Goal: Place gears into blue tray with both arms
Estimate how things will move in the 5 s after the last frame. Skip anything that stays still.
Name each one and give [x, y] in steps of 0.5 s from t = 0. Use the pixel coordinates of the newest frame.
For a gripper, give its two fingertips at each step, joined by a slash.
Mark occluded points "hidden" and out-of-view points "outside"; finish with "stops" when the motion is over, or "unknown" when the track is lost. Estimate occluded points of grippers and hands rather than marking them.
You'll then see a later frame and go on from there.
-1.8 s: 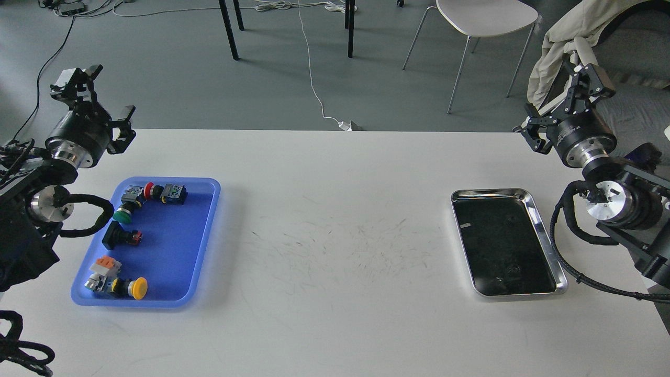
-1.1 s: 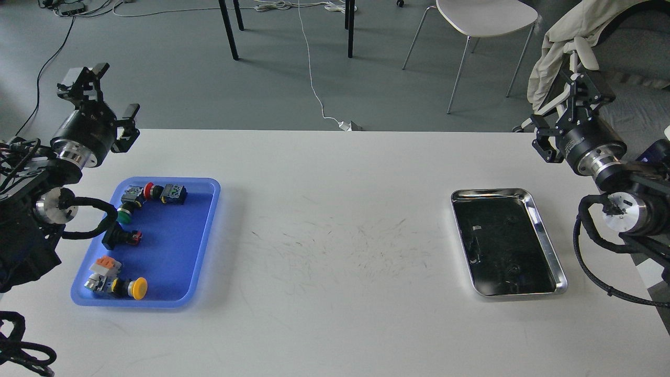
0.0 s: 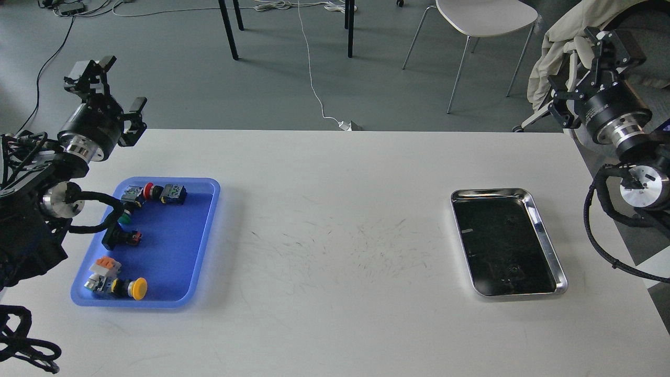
robot's right gripper: [589, 29]/[554, 73] [552, 51]/[545, 92] [519, 113]/[544, 128] [535, 175]/[569, 171] [548, 193]/[584, 184] [517, 207]/[546, 188] [511, 219]/[535, 200] [509, 227]/[529, 211] [511, 227]/[530, 211] [510, 226]/[523, 215] [519, 227]/[527, 221]

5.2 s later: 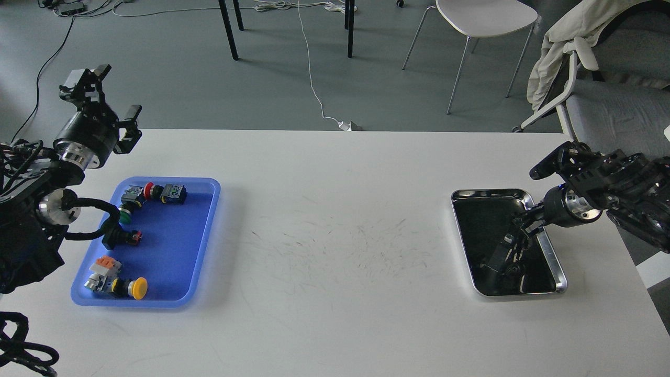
small black gear: [511, 219] [511, 219] [511, 219] [511, 219] [507, 218] [506, 218] [506, 210] [465, 162] [362, 159] [283, 161] [286, 169]
robot's left gripper: [103, 70]/[135, 106] [100, 69]/[132, 105] [101, 70]/[133, 106] [99, 70]/[131, 107] [98, 71]/[130, 107] [96, 72]/[127, 109] [94, 72]/[126, 108] [89, 74]/[120, 110] [76, 77]/[108, 114] [66, 76]/[99, 113] [51, 75]/[84, 112]
robot's right gripper: [519, 223]/[523, 220] [511, 222]/[526, 210] [512, 210]/[530, 195] [500, 209]/[518, 194] [499, 213]/[513, 201] [504, 214]/[511, 209] [510, 210]/[511, 209] [467, 160]/[468, 160] [361, 132]/[361, 132] [284, 161]/[284, 161] [286, 172]/[287, 172]

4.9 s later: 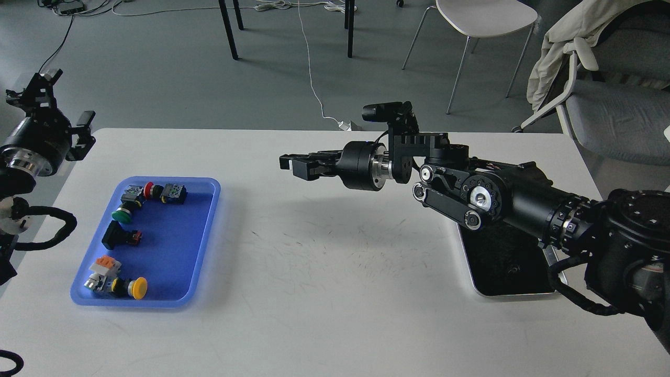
small black gear: [285, 163] [293, 198] [300, 233] [305, 252] [306, 256] stops
robot's left gripper: [53, 75]/[87, 112] [47, 75]/[80, 112] [12, 69]/[49, 108] outside/[20, 114] outside/[16, 115] outside/[14, 114] outside/[8, 114] outside/[14, 117] [5, 54]/[34, 97] [156, 52]/[150, 84] [195, 91]/[178, 110]
robot's right gripper: [285, 165]/[285, 165] [288, 212]/[289, 211] [301, 239]/[301, 238] [306, 255]/[307, 254] [304, 259]/[305, 258] [302, 267]/[315, 251] [291, 235]/[313, 220] [288, 84]/[311, 100] [419, 26]/[425, 59] [506, 45]/[499, 82] [548, 61]/[535, 99]

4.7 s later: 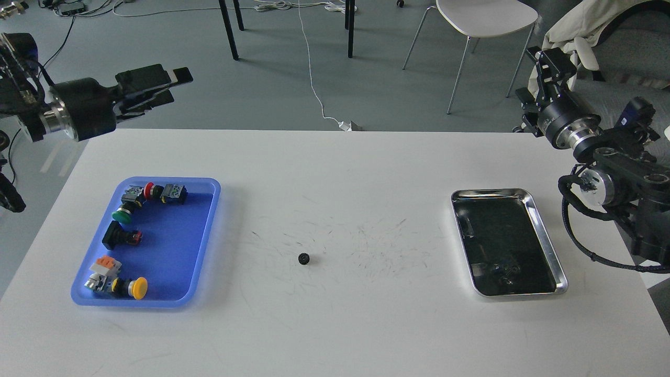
robot's left gripper: [185, 72]/[169, 95] [205, 105]/[187, 122] [253, 181]/[231, 180] [279, 245]/[259, 223] [300, 250]/[282, 217] [313, 262]/[298, 225] [318, 267]/[304, 231] [321, 271]/[307, 238] [319, 269]/[307, 242] [317, 271]/[306, 247] [316, 271]/[307, 251]
robot's right gripper: [529, 49]/[518, 86] [560, 71]/[544, 108] [583, 68]/[558, 105] [584, 74]/[559, 110] [589, 78]/[565, 115] [591, 78]/[567, 114] [593, 79]/[569, 115] [597, 79]/[574, 116] stops

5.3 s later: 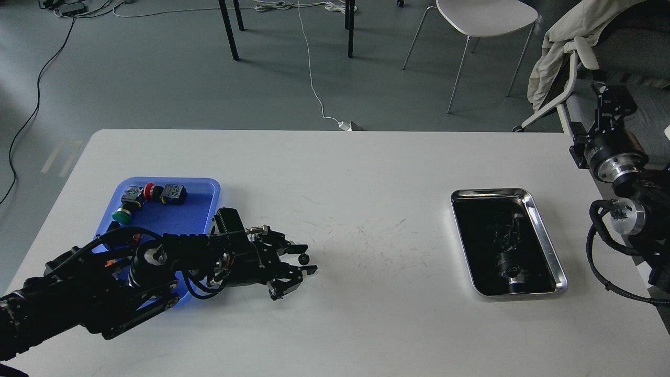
small black gear: [304, 259] [304, 259] [271, 237] [208, 195] [179, 207] [166, 220] stops
robot's left gripper: [313, 264]/[309, 256] [307, 262]/[305, 259] [275, 235]/[274, 232] [208, 194]/[206, 192] [182, 206]/[179, 203] [168, 219]/[164, 215] [170, 221]/[159, 211] [167, 205]/[148, 195] [131, 152]/[102, 150] [102, 116]/[80, 134] [95, 106]/[82, 133]
robot's right gripper: [597, 84]/[575, 120] [598, 86]/[577, 122] [597, 94]/[576, 129] [592, 96]/[572, 131] [596, 94]/[576, 129] [596, 94]/[576, 130] [596, 94]/[576, 129] [594, 88]/[574, 124] [552, 80]/[547, 115] [532, 99]/[547, 127] [551, 55]/[561, 89]

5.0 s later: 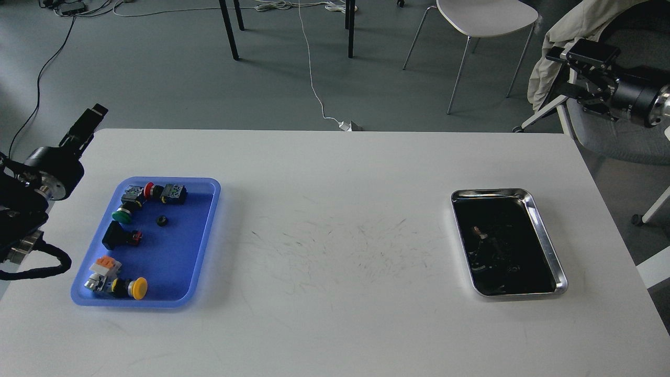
robot's left gripper: [94, 105]/[82, 133] [65, 87]/[71, 123] [82, 82]/[100, 119] [102, 97]/[123, 133] [108, 103]/[129, 138] [104, 99]/[125, 134] [102, 100]/[123, 135] [102, 102]/[123, 137] [97, 104]/[117, 139] stops
robot's right gripper: [550, 56]/[560, 90] [513, 106]/[538, 123] [500, 173]/[531, 157] [496, 230]/[519, 199] [518, 271]/[537, 239] [522, 272]/[540, 244] [516, 283]/[531, 257] [509, 278]/[519, 260] [507, 278]/[516, 261] [512, 277]/[519, 263] [517, 276]/[520, 270]

